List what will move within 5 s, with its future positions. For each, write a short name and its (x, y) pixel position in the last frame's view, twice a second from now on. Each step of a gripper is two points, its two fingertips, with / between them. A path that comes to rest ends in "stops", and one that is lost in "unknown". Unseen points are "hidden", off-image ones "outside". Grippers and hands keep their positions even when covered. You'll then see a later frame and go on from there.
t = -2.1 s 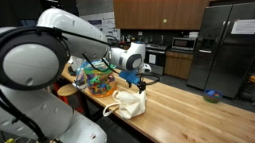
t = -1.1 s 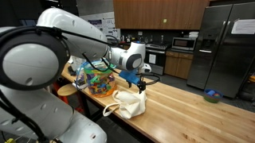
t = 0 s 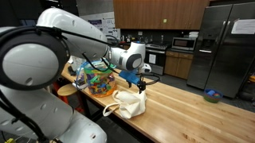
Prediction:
gripper: (140, 94)/(131, 88) (140, 94)/(131, 88) (139, 93)/(130, 88) (134, 95)/(125, 90) (132, 104)/(123, 99) (132, 107)/(123, 101) (130, 107)/(126, 104) (129, 105)/(128, 105) (131, 102)/(131, 102) (134, 97)/(134, 97) (136, 95)/(134, 93)

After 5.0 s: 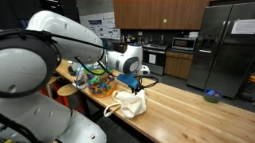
cream canvas tote bag: (130, 103) (130, 103) (130, 103) (130, 103) (130, 103) (129, 103) (127, 105) (138, 108) (146, 108) (153, 106) (154, 98)
gripper: (136, 95)/(134, 93) (137, 96)/(132, 93) (138, 100)/(130, 94) (135, 100)/(130, 92) (133, 100)/(131, 94) (131, 99)/(130, 98) (130, 98)/(130, 98) (139, 98)/(138, 97) (147, 97)/(147, 97) (152, 95)/(152, 95) (152, 88)/(151, 88)

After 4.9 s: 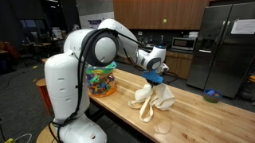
cream canvas tote bag: (155, 98) (152, 97) (147, 95) (143, 94) (138, 94) (133, 94) (131, 99) (141, 108) (150, 110) (153, 104) (151, 96)
gripper: (153, 88)/(153, 88) (148, 88)/(148, 88) (146, 85)/(146, 85) (139, 84)/(139, 84) (131, 82)/(131, 82) (127, 84)/(126, 84) (128, 95)/(127, 95) (138, 102)/(137, 102) (147, 103)/(146, 103) (152, 97)/(151, 97) (150, 88)/(150, 88)

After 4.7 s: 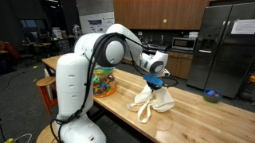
cream canvas tote bag: (154, 101) (149, 91) (147, 89) stops
gripper: (152, 93)/(152, 93) (147, 84)/(147, 84) (141, 80)/(141, 80) stops

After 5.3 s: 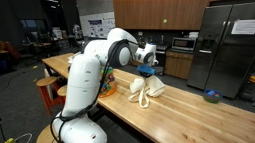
cream canvas tote bag: (147, 88) (165, 93) (182, 97) (195, 107) (189, 110) (170, 105) (152, 100) (145, 92) (161, 83) (178, 79) (187, 74)
gripper: (144, 80)/(143, 80) (158, 80)/(158, 80) (179, 84)/(178, 84) (193, 92)/(193, 92) (186, 96)/(186, 96) (170, 104)/(169, 103) (144, 99)/(143, 99) (141, 80)/(141, 80) (157, 71)/(156, 71) (177, 67)/(176, 67) (186, 60)/(186, 59)

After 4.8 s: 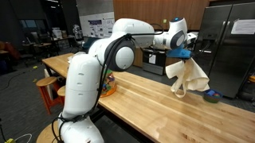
cream canvas tote bag: (188, 76) (187, 70) (177, 69) (160, 62) (143, 56) (129, 51) (127, 48) (137, 50) (153, 55) (169, 68) (178, 86)
gripper: (184, 63)/(184, 63) (187, 56)/(186, 56) (176, 56)/(176, 56) (159, 50)/(159, 50) (141, 46)/(140, 46) (127, 41)/(126, 41) (119, 39)/(119, 39) (126, 39)/(126, 39) (149, 42)/(149, 42) (167, 52)/(167, 52) (177, 70)/(177, 70)

